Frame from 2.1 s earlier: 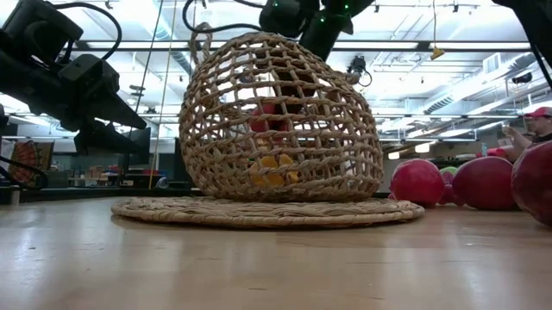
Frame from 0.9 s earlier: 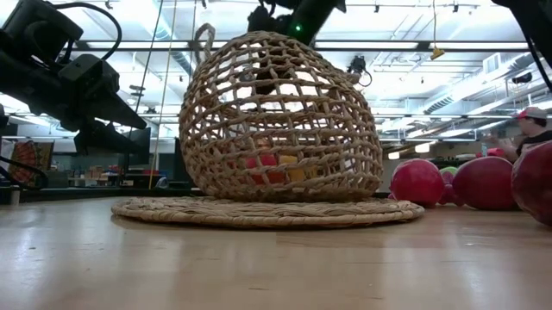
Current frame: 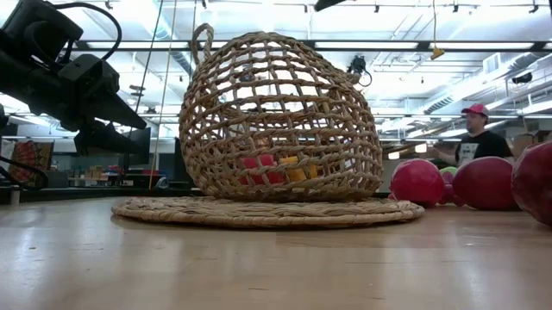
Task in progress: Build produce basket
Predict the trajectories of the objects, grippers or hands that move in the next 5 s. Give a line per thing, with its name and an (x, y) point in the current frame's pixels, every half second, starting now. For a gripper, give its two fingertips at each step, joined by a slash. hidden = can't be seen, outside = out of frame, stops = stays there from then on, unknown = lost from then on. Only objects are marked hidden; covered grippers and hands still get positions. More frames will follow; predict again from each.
red-yellow pomegranate: (549, 183) (549, 183) (549, 183) (549, 183) (549, 183) (516, 153) (475, 116) (435, 78) hidden hidden hidden
robot's right gripper: outside/(316, 9) outside (437, 1)/(420, 42) outside/(474, 109) outside/(494, 154) outside/(504, 188) outside/(492, 176) (451, 61)/(406, 89) outside outside outside

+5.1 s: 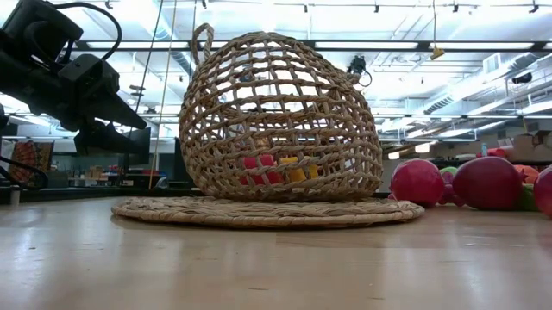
small red fruit: (261, 168) (261, 168) (261, 168) (261, 168) (261, 168) (261, 168) (261, 168) (261, 168) (256, 168) (250, 167) (248, 167)
red-yellow pomegranate: hidden hidden hidden hidden (262, 25) (254, 79) (257, 94) (259, 99) (267, 126) (277, 159) (279, 165)
yellow bell pepper: (296, 170) (296, 170) (296, 170) (296, 170) (296, 170) (296, 170) (296, 170) (296, 170) (305, 169) (317, 169) (319, 169)
robot's right gripper: outside outside outside/(324, 5) outside (259, 45)/(256, 18) (255, 95)/(251, 70) (262, 108)/(255, 90) (258, 104)/(256, 91) (260, 107)/(263, 99) (262, 8)/(280, 6) outside/(317, 2)

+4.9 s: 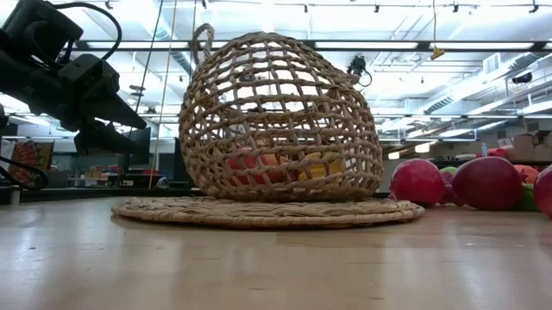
red-orange apple: (550, 191) (550, 191) (550, 191) (550, 191) (550, 191) (549, 192) (549, 192) (535, 174) (430, 80) hidden hidden
robot's right gripper: outside (370, 19)/(375, 53) (455, 76)/(453, 106) (528, 143)/(526, 156) (550, 150)/(520, 158) outside/(545, 192) outside/(543, 205) outside/(537, 201) (431, 88)/(426, 121) outside outside

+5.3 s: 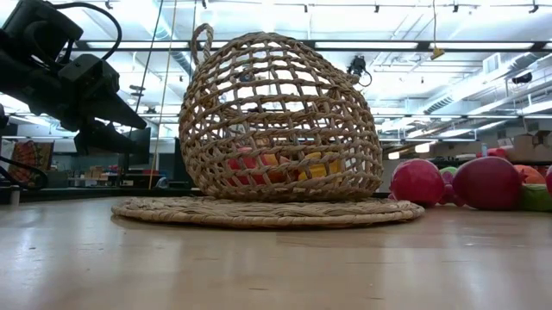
small red fruit: (248, 167) (248, 167) (248, 167) (248, 167) (248, 167) (248, 167) (248, 167) (248, 167) (248, 167) (242, 166) (237, 165)
red-orange apple: hidden hidden (278, 25) (278, 19) (279, 10) (280, 0) (270, 46) (249, 64) (256, 113) (259, 141) (261, 164)
robot's right gripper: outside outside/(303, 10) (274, 1)/(278, 31) outside/(270, 16) outside outside (262, 31)/(271, 46) (234, 57)/(244, 72) (237, 117)/(246, 125) (237, 128)/(246, 139) (253, 62)/(264, 79)

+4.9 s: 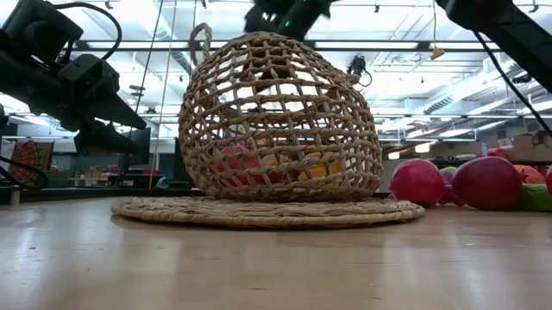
bright red pomegranate: (417, 183) (417, 183) (417, 183) (417, 183) (421, 183) (422, 180) (410, 136) (385, 53) hidden hidden hidden
robot's right gripper: (244, 76)/(255, 91) outside/(303, 28) (408, 48)/(395, 81) (423, 143)/(401, 147) (424, 168)/(403, 170) (427, 185)/(405, 185) (429, 153)/(409, 161) outside/(352, 26) outside outside outside

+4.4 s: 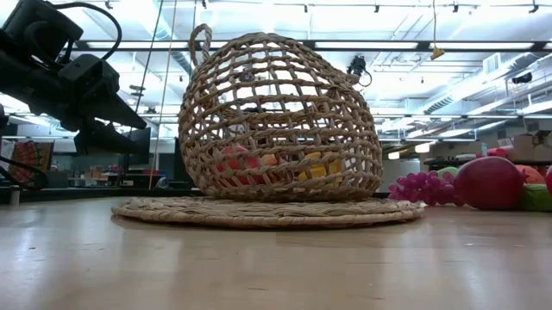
bright red pomegranate: hidden hidden hidden (256, 17) (248, 34) (251, 17) (258, 29) (267, 48) (274, 65) (269, 103) (267, 126)
robot's right gripper: outside outside outside/(275, 2) (255, 38)/(252, 20) (247, 40)/(248, 23) outside/(256, 35) outside/(259, 39) (265, 43)/(279, 65) (266, 50)/(276, 52) (252, 109)/(259, 102) (257, 125)/(264, 125)

